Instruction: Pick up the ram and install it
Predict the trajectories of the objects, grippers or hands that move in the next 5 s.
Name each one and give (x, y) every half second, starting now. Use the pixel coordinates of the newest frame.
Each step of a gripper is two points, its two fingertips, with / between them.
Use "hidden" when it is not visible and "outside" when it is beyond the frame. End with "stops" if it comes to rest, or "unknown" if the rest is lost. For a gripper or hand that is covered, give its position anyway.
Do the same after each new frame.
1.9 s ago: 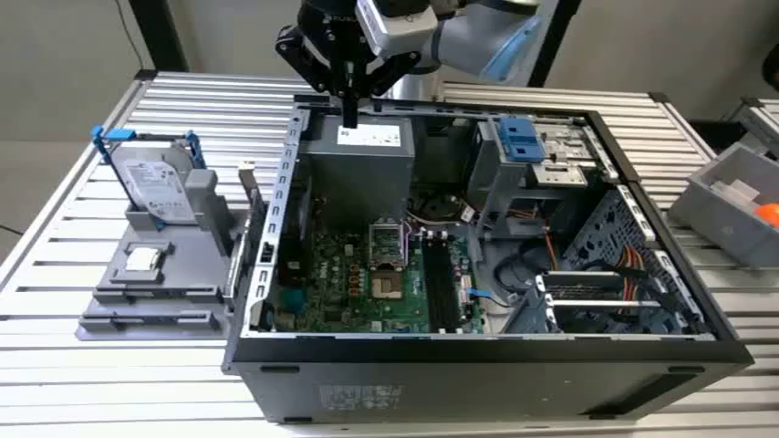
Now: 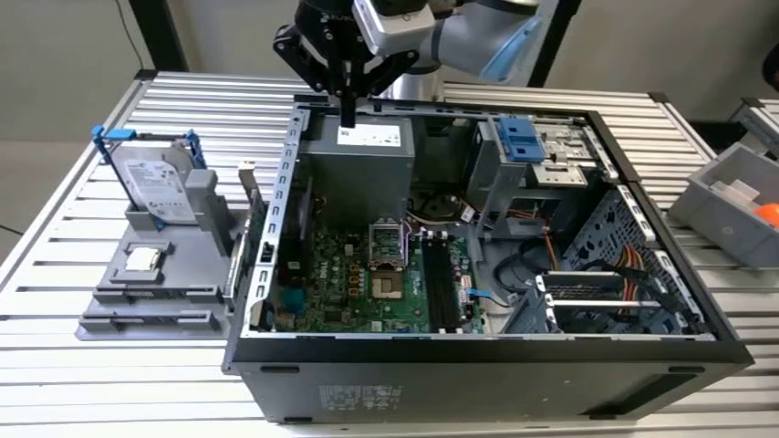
gripper: (350, 122)/(350, 122) (345, 122)/(345, 122) (339, 121)/(339, 121) (332, 121)/(332, 121) (329, 121)/(329, 121) (327, 121)/(327, 121) (323, 121)/(323, 121) stops

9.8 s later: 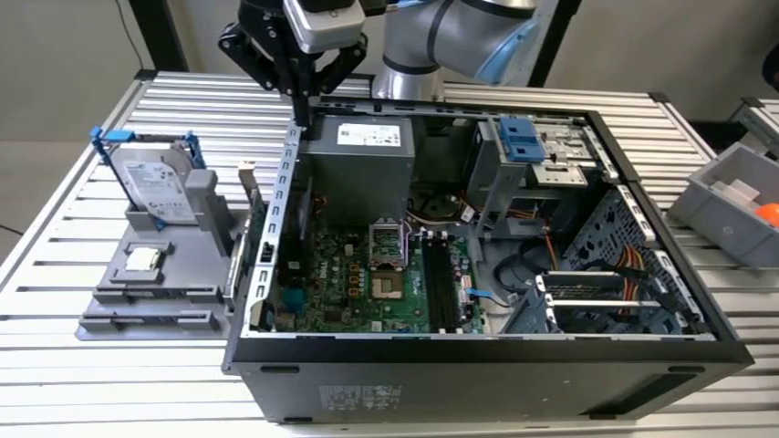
gripper: (306, 120)/(306, 120) (304, 120)/(304, 120) (302, 120)/(302, 120) (299, 120)/(299, 120) (291, 120)/(291, 120) (281, 120)/(281, 120) (273, 119)/(273, 119) (265, 119)/(265, 119) (258, 119)/(258, 119) (253, 119)/(253, 119) (250, 119)/(250, 119)

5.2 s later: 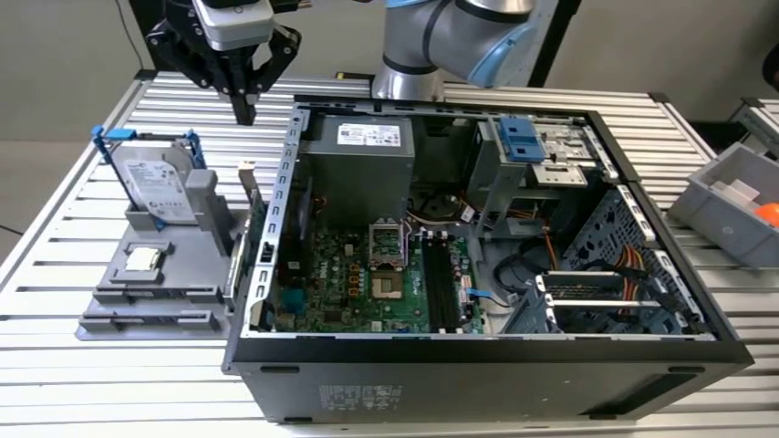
gripper: (248, 119)/(248, 119) (246, 119)/(246, 119) (243, 118)/(243, 118) (240, 118)/(240, 118) (238, 118)/(238, 118) (235, 118)/(235, 118) (233, 118)/(233, 118) (231, 118)/(231, 118) stops

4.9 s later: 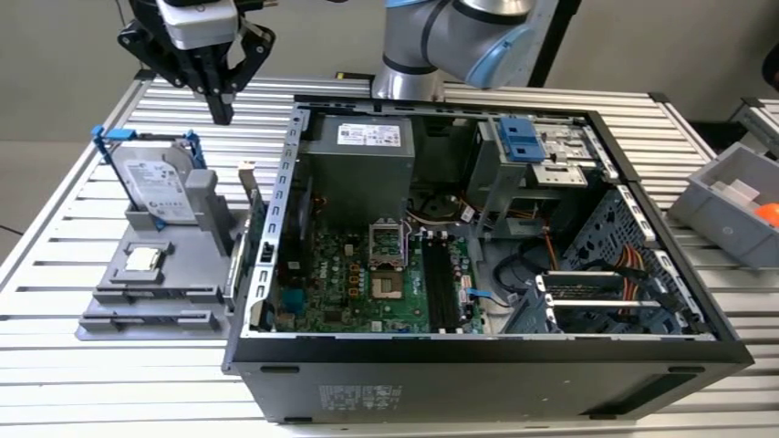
gripper: (225, 118)/(225, 118) (224, 118)/(224, 118) (222, 118)/(222, 118) (221, 118)/(221, 118) (220, 118)/(220, 118) (219, 118)/(219, 118) (216, 118)/(216, 118) (211, 117)/(211, 117) (201, 117)/(201, 117) (190, 117)/(190, 117) (177, 116)/(177, 116)

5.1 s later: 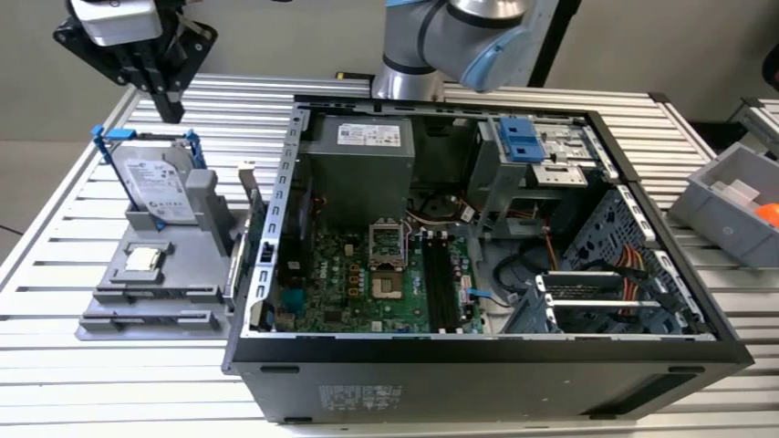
gripper: (175, 116)/(175, 116) (165, 116)/(165, 116) (157, 116)/(157, 116) (148, 115)/(148, 115) (144, 115)/(144, 115) (136, 115)/(136, 115) (133, 115)/(133, 115) (133, 115)/(133, 115) (132, 116)/(132, 116) (130, 120)/(130, 120) (127, 124)/(127, 124)

